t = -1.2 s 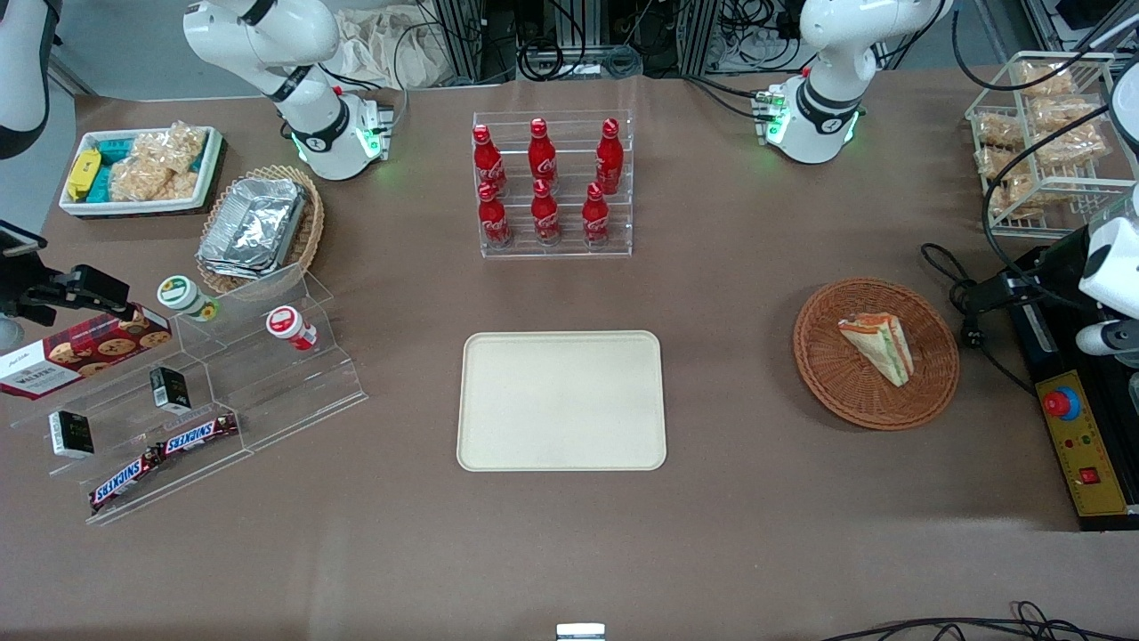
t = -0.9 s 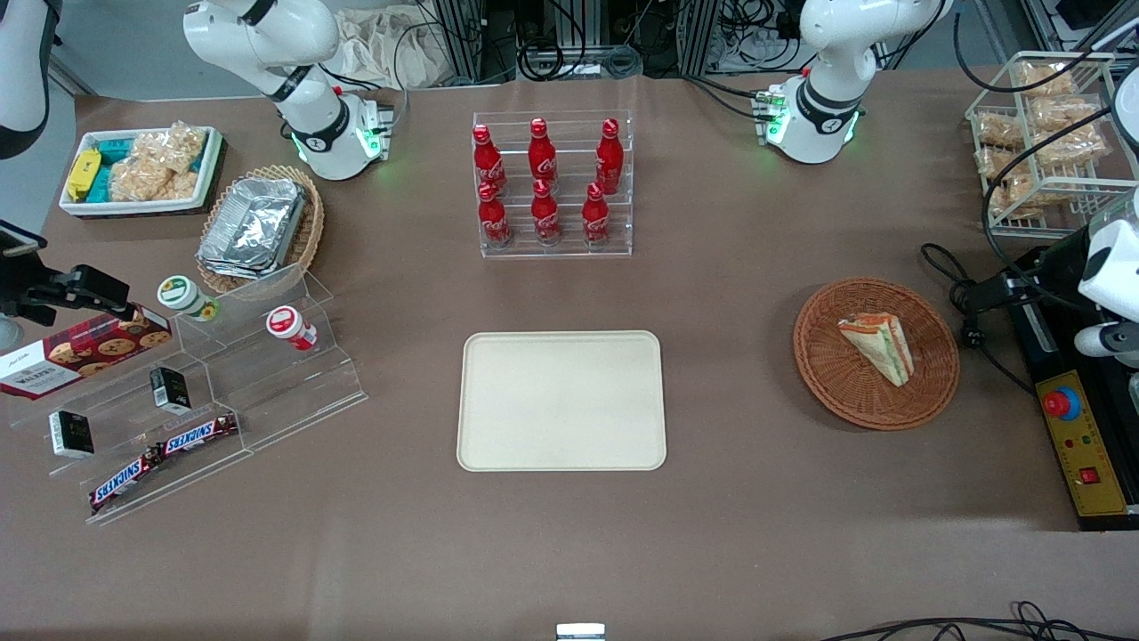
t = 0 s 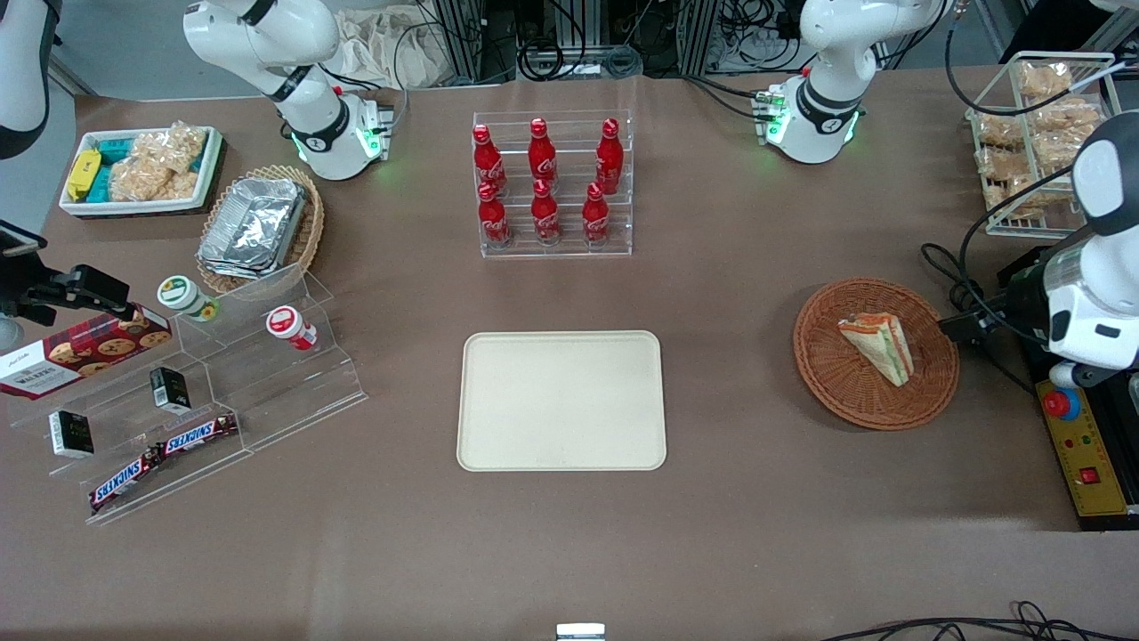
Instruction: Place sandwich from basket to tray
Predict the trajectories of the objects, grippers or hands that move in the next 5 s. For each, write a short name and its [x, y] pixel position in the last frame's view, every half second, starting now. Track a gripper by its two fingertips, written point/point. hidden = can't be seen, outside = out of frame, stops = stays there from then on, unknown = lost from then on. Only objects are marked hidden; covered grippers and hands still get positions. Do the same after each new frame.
wrapped triangular sandwich: [879, 345] [879, 345] [879, 345] [879, 349] [879, 352] [897, 352] [958, 346] [925, 343] hidden hidden hidden
gripper: [949, 339]/[1000, 310] [915, 364]/[948, 326] [893, 368]/[922, 333] [883, 371]/[907, 335] [881, 373]/[894, 351] [899, 372]/[906, 364] [970, 366]/[977, 361] [942, 355]/[953, 352] [768, 374]/[778, 373] [665, 403]/[674, 403] [626, 407]/[634, 407]

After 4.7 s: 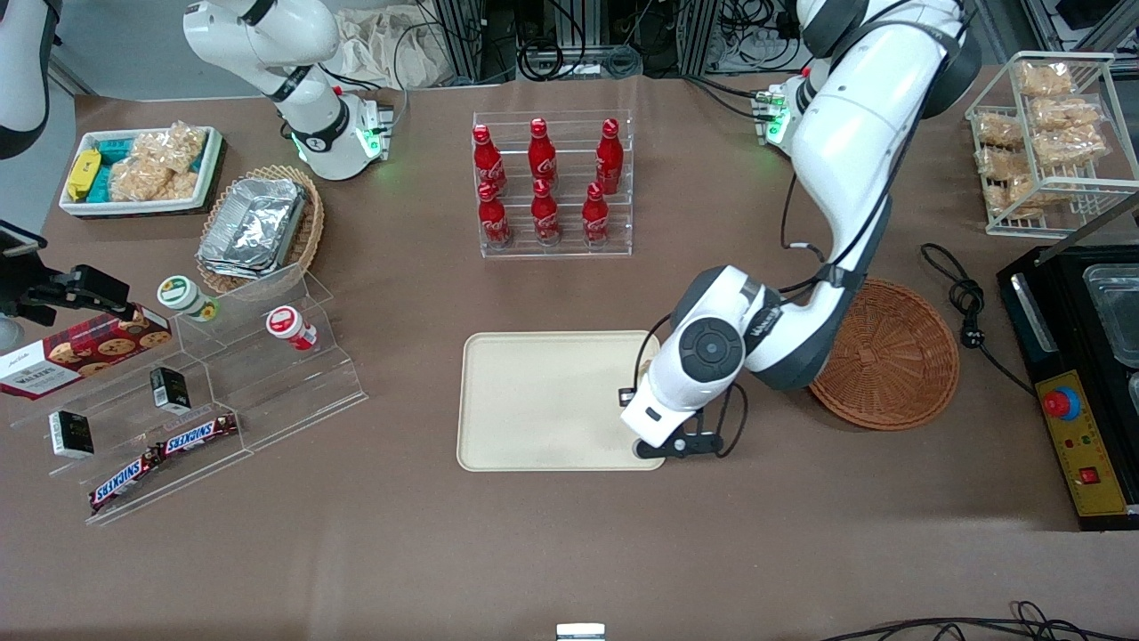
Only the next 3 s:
gripper: [646, 411]/[655, 411] [621, 405]/[629, 404] [608, 415]/[643, 410] [623, 426]/[675, 417] [729, 407]/[786, 387] [816, 349]/[875, 332] [915, 310]/[978, 293]

